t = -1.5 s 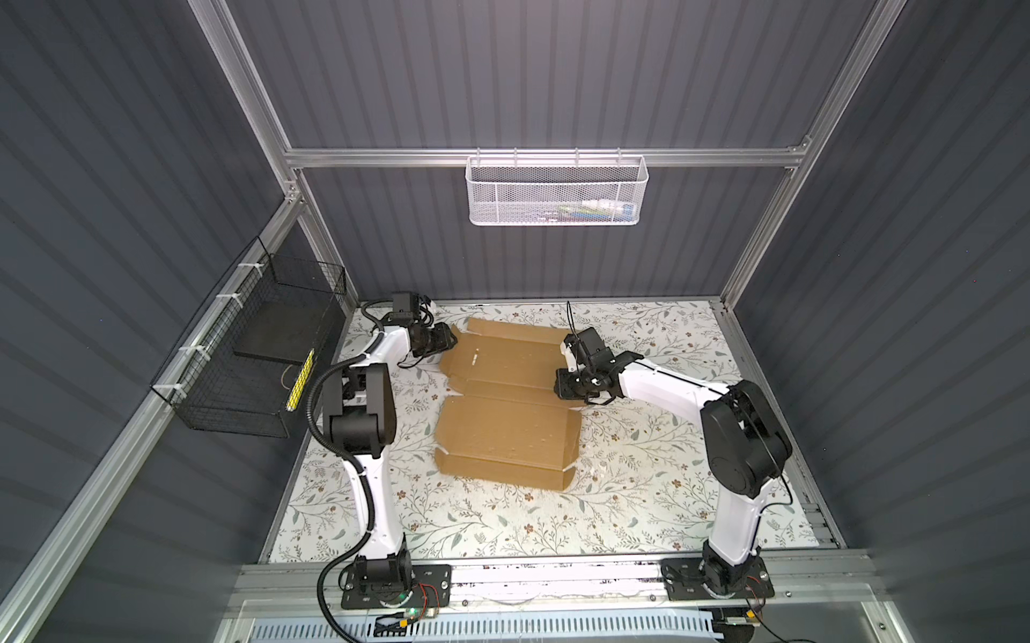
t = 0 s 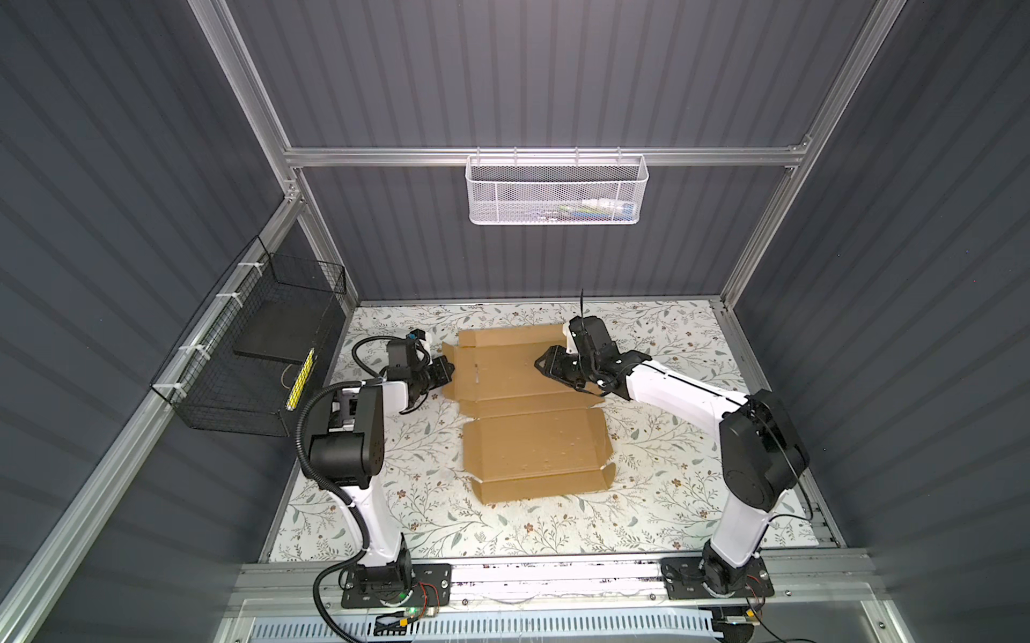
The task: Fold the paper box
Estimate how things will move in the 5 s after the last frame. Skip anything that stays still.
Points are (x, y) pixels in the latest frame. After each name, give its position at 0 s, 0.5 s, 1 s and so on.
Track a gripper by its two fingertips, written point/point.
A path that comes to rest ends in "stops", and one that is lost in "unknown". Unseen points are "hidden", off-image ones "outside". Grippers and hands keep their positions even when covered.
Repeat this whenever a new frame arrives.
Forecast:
robot's right gripper: (536, 363)/(549, 369) (528, 341)/(539, 353) (530, 308)/(539, 325) (536, 309)/(544, 329) (538, 300)/(546, 321) (542, 300)/(550, 321) (543, 304)/(549, 322) (546, 320)/(552, 334) (545, 313)/(549, 326) stops

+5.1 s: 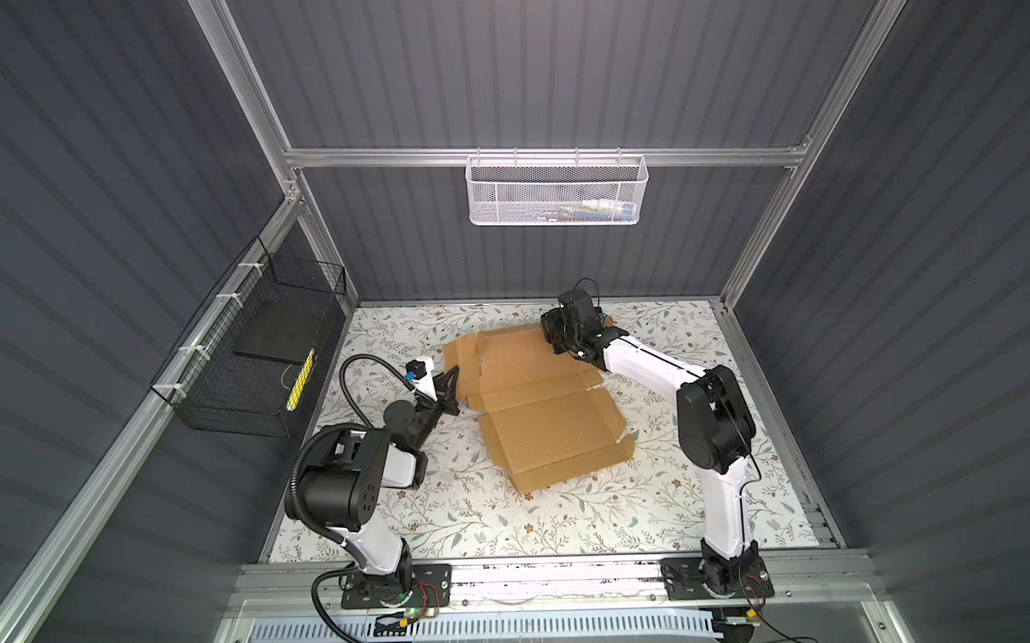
brown cardboard box: (541, 405) (549, 404) (556, 404) (560, 407) (560, 407) (560, 407) (562, 407) (564, 407) (566, 410) (570, 415) (571, 418)
robot's left gripper: (457, 367)/(457, 367) (450, 373)/(462, 375) (439, 362)/(454, 363) (432, 384)/(447, 382) (442, 410)/(452, 407) (457, 413)/(466, 412) (468, 418)/(476, 418) (484, 422)/(490, 422) (495, 424)/(501, 425) (498, 424)/(506, 424) (501, 427)/(510, 427)
robot's right gripper: (543, 319)/(544, 322) (543, 327)/(543, 327) (543, 329)/(543, 330) (539, 336)/(539, 337) (538, 337)/(538, 337) (534, 339)/(534, 340) (531, 339)/(531, 339) (531, 338)/(531, 339) (533, 344)/(533, 344) (539, 351)/(539, 352) (542, 354)/(542, 354)

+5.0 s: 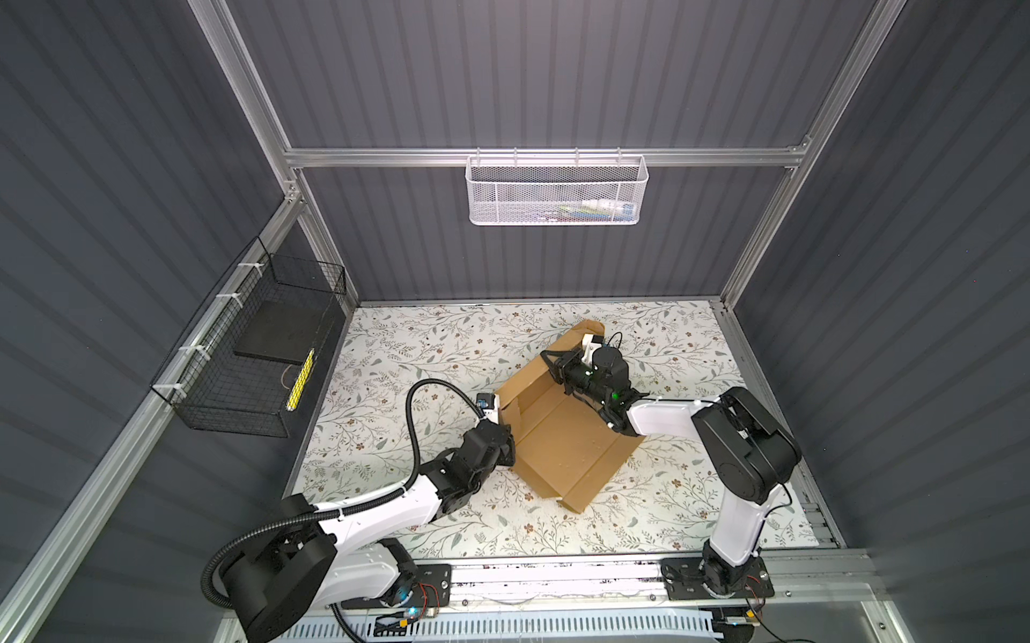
robot's left gripper: (501, 427)/(510, 427) (504, 432)/(515, 433) (503, 431)/(518, 431) (500, 428)/(516, 427) (501, 424)/(513, 424) (503, 423)/(506, 422) (502, 415)/(504, 415) (493, 399)/(495, 399) (488, 390)/(490, 390) (497, 391)/(499, 392) (502, 396)/(504, 396)
robot's right gripper: (542, 354)/(542, 354) (547, 359)/(547, 360) (551, 363)/(551, 363) (552, 363)/(552, 363) (553, 361)/(554, 362) (556, 359)/(556, 360) (555, 360)/(557, 364) (556, 369)/(564, 379) (560, 385)/(571, 394) (564, 366)/(578, 371) (538, 356)/(549, 357)

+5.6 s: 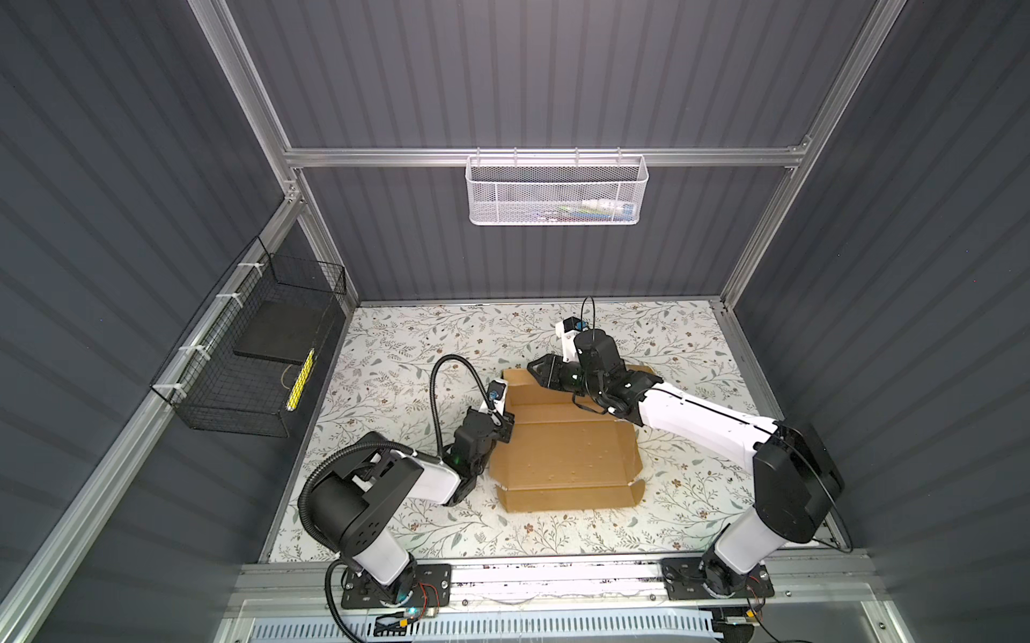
robot's left gripper: (501, 396)/(502, 396) (500, 396)/(501, 396) (498, 397)/(499, 397) (492, 395)/(500, 397) (487, 384)/(502, 387) (491, 378)/(493, 378) (488, 378)/(497, 380) (486, 387)/(495, 389) stops

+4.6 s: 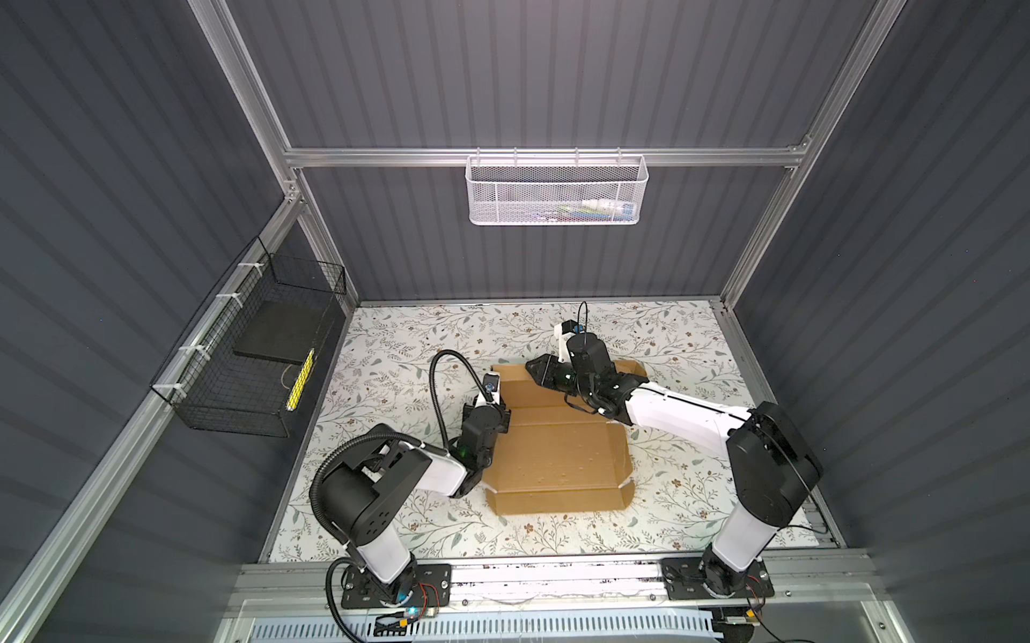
robot's right gripper: (526, 365)/(532, 367) (525, 364)/(533, 366) (524, 362)/(534, 365) (541, 355)/(557, 358) (581, 353)/(601, 355) (625, 364)/(652, 368) (615, 374)/(640, 378) (599, 360)/(621, 364) (583, 365)/(605, 368) stops

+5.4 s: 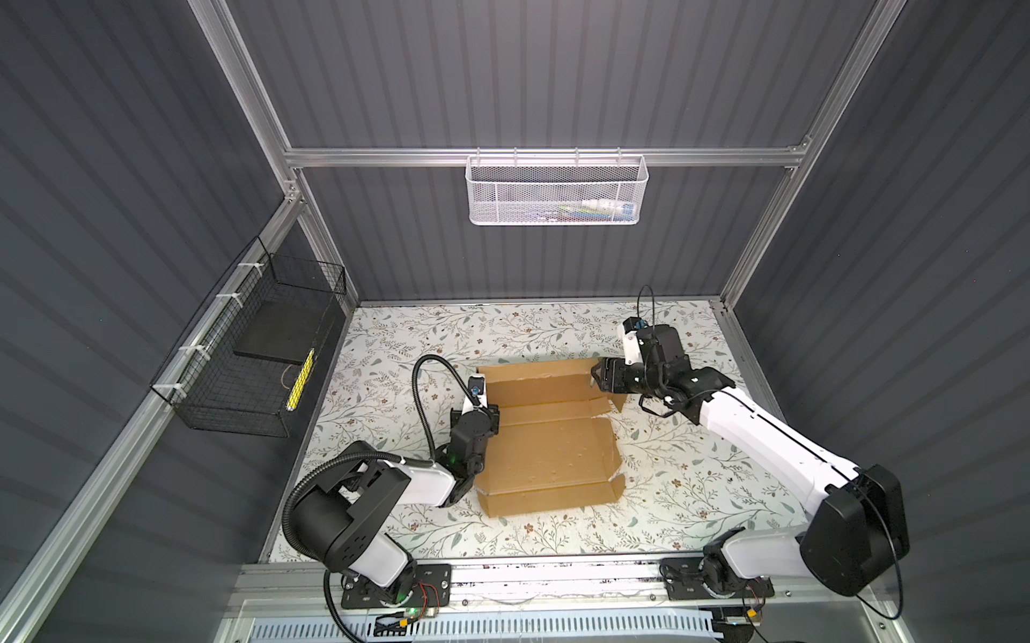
robot's right gripper: (591, 370)/(615, 370) (602, 393)/(625, 391) (597, 411)/(619, 409) (590, 409)/(612, 408) (592, 405)/(614, 405) (586, 405)/(607, 404) (583, 407)/(605, 407) (584, 407)/(606, 407) (586, 409)/(608, 409) (576, 402)/(596, 400) (570, 400)/(590, 398)

